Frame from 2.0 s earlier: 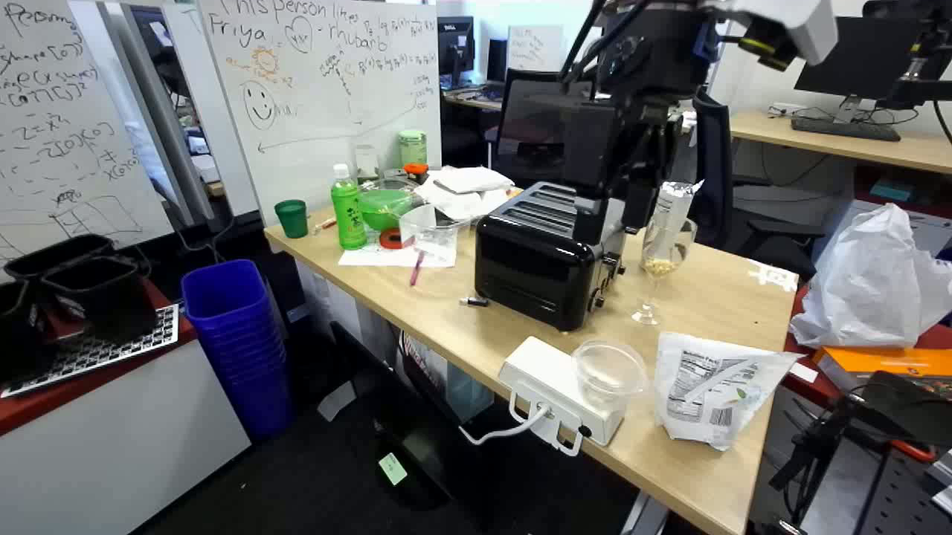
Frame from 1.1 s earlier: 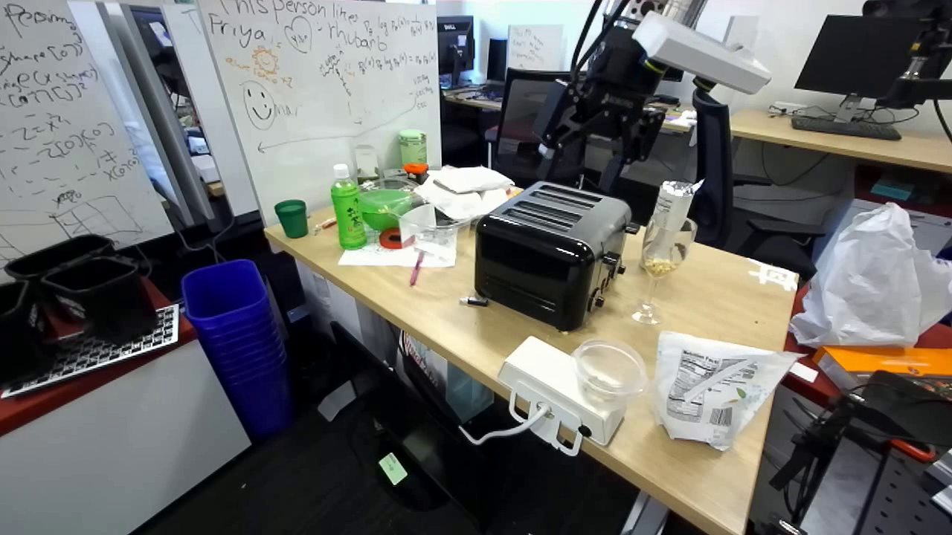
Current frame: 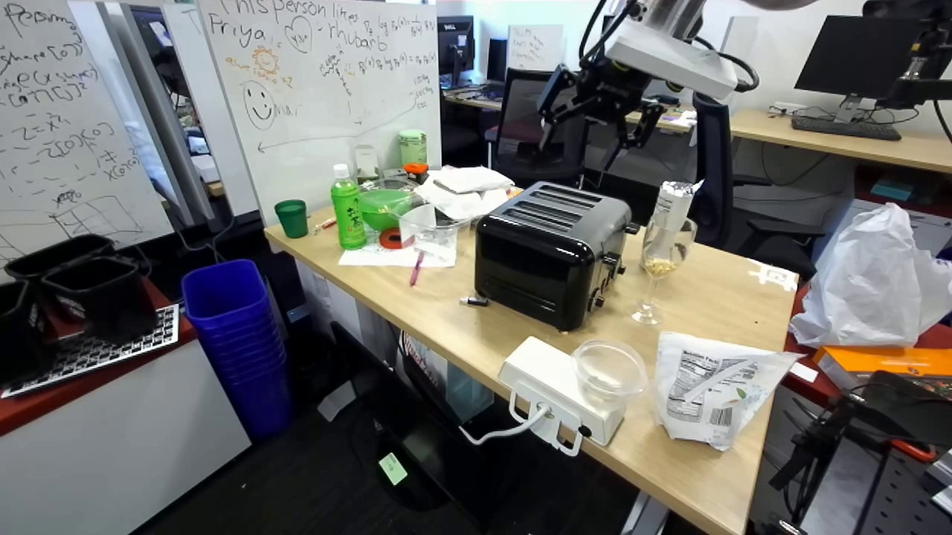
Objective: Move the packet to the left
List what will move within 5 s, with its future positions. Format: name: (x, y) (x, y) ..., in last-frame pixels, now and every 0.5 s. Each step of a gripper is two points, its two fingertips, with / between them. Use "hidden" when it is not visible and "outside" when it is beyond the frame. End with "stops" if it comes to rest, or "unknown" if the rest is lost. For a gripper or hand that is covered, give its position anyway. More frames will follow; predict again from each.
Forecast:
gripper: (600, 166)/(545, 149) (628, 141)/(583, 125) (654, 145)/(616, 127) (656, 146)/(619, 128) (676, 155)/(639, 140) (701, 174)/(662, 164) (682, 195)/(647, 185) (687, 195)/(653, 186) (698, 201)/(663, 195) (688, 189)/(654, 182) (693, 201)/(660, 194)

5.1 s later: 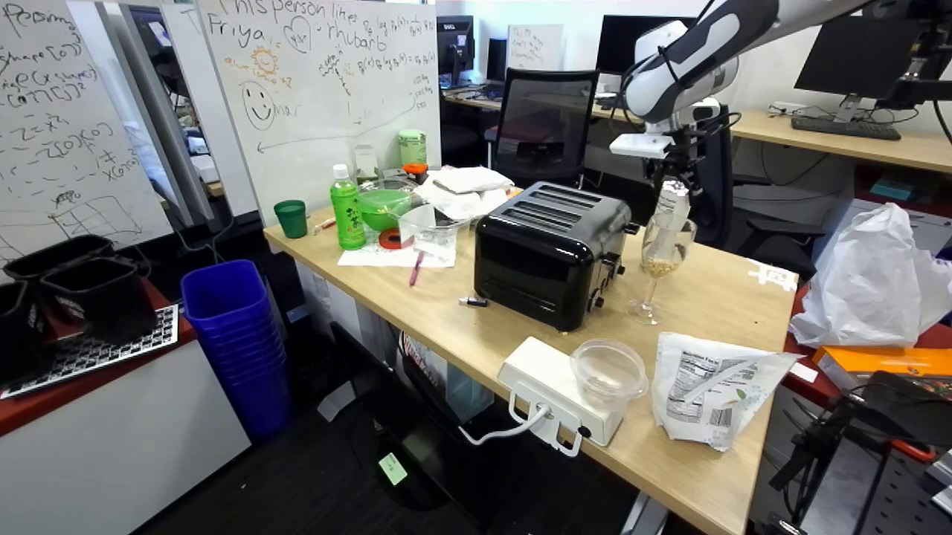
white and silver foil packet: (666, 223) (665, 222) (669, 215) (669, 181) (668, 143) (668, 105) (660, 114) (657, 116) (662, 106) (675, 121) (688, 140)
gripper: (693, 202)/(661, 196) (685, 203)/(661, 195) (683, 197)/(664, 190) (697, 155)/(675, 148) (694, 104)/(668, 93) (705, 75)/(675, 60) (699, 90)/(667, 72) (700, 90)/(668, 72) (706, 71)/(673, 55) (730, 92)/(699, 81) (732, 100)/(701, 90)

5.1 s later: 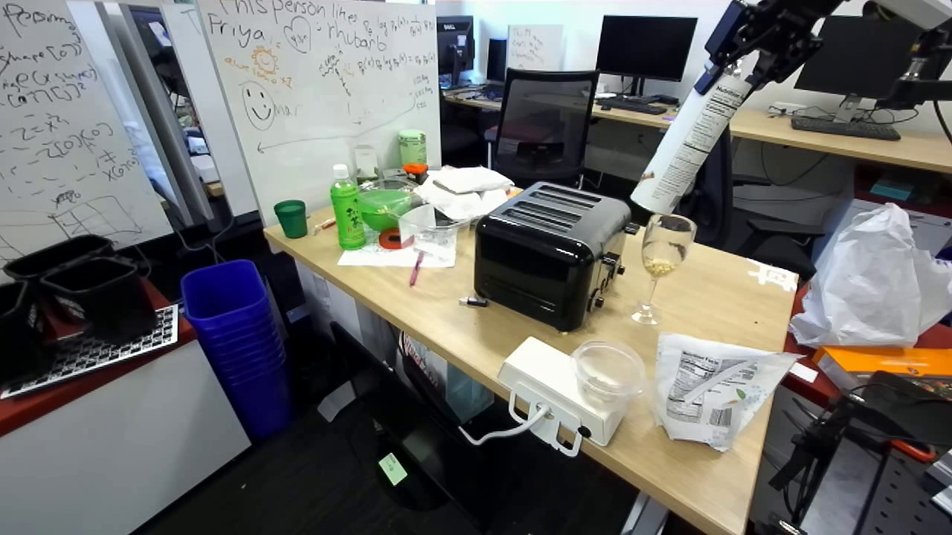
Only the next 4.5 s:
white and silver foil packet: (690, 143) (700, 177) (710, 217) (673, 246) (637, 275) (624, 291) (616, 297) stops
gripper: (732, 100)/(701, 90) (736, 130)/(707, 129) (734, 164)/(712, 174) (694, 196)/(678, 210) (657, 226)/(643, 243) (641, 248)/(628, 266) (627, 248)/(612, 264) (631, 246)/(611, 266) (634, 215)/(613, 236) (649, 186)/(630, 205)

